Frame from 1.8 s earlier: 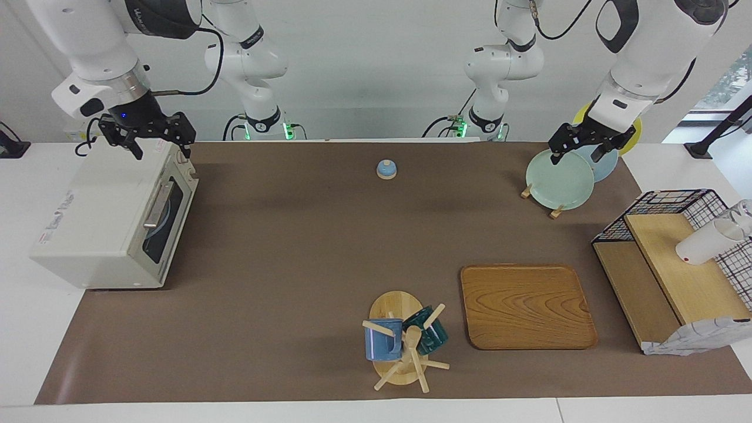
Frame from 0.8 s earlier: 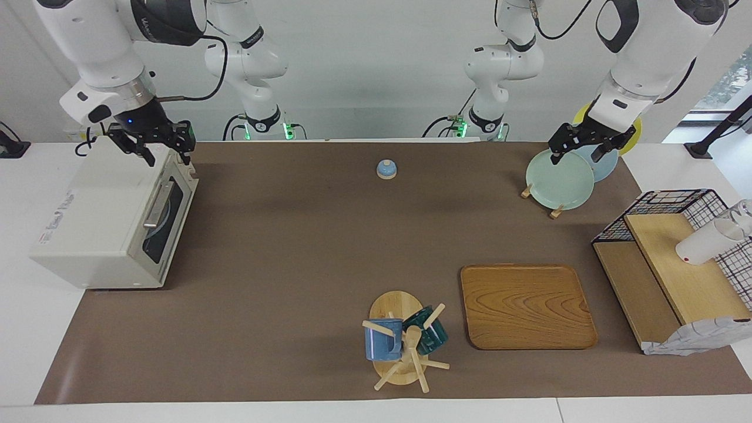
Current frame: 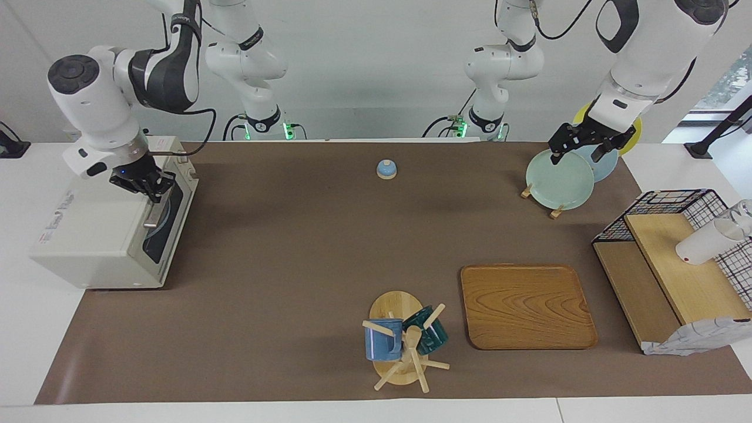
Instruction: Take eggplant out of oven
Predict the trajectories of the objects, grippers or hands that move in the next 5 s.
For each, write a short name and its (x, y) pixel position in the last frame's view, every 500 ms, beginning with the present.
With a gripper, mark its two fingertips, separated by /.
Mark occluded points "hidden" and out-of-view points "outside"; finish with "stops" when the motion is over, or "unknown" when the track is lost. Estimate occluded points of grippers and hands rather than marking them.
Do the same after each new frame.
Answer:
toaster oven door: (167, 220) (168, 222) (177, 226) (193, 232) (202, 236) stops
light blue plate: hidden (154, 217) (154, 217) (158, 217) (163, 217) (166, 217) (168, 217) (168, 217) (168, 217) (225, 215) (319, 220)
dark purple eggplant: hidden hidden hidden (148, 219) (152, 219) (155, 219) (155, 219) (155, 219) (155, 219) (212, 216) (306, 221)
robot's right gripper: (156, 200)/(157, 200) (162, 206)/(163, 206) (195, 214)/(195, 214) (224, 229)/(224, 229) (237, 242)/(237, 242) (261, 241)/(261, 241) (206, 217)/(230, 222) (191, 220)/(209, 223) (199, 220)/(203, 220) (242, 210)/(244, 210) (360, 206)/(361, 206)

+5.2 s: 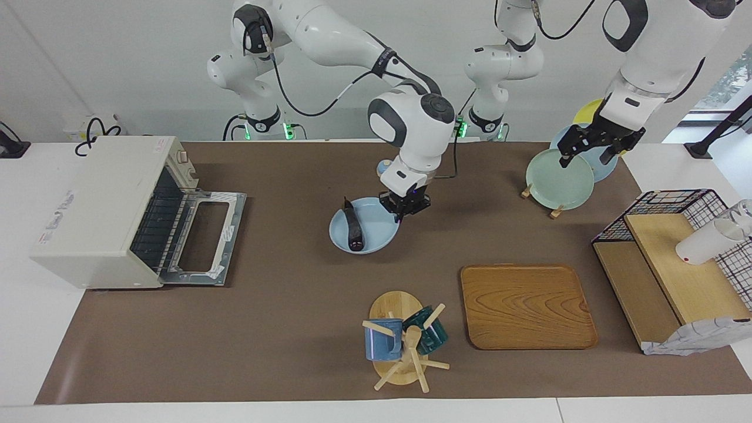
toaster oven door: (204, 237) (204, 237) (204, 237) (204, 237) (204, 237) (204, 237) (204, 237) (181, 227) (168, 221) stops
light blue plate: (364, 226) (377, 230) (389, 234) stops
dark purple eggplant: (353, 227) (369, 229) (386, 232) (391, 234) (391, 234) (394, 235) (395, 236) (398, 238) (474, 257) (532, 295) (543, 307)
robot's left gripper: (566, 164)/(604, 160) (579, 169)/(616, 164) (577, 172)/(614, 167) (564, 175)/(601, 172) (466, 198)/(502, 194) (388, 240)/(419, 238) (378, 243)/(405, 242) (388, 243)/(399, 243) (455, 259)/(467, 257) (525, 298)/(537, 297) (535, 313)/(550, 311)
robot's right gripper: (396, 221)/(397, 221) (413, 230)/(414, 230) (423, 229)/(428, 229) (364, 233)/(376, 235) (271, 246)/(282, 249) (242, 239)/(247, 240) (238, 238)/(238, 238) (212, 217)/(213, 217) (161, 197)/(162, 197) (168, 175)/(188, 173) (155, 175)/(198, 172)

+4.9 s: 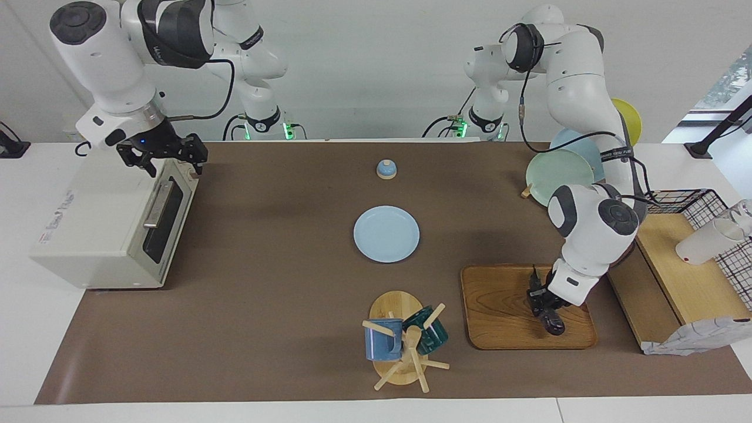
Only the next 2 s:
robot's left gripper: (538, 313)/(550, 312) (534, 307)/(567, 303) (580, 225)/(618, 220) (571, 155)/(609, 150) (561, 161)/(597, 157)
robot's right gripper: (156, 174)/(198, 172) (151, 166)/(195, 164) (153, 169)/(197, 166) (153, 166)/(197, 164) (147, 155)/(192, 153)

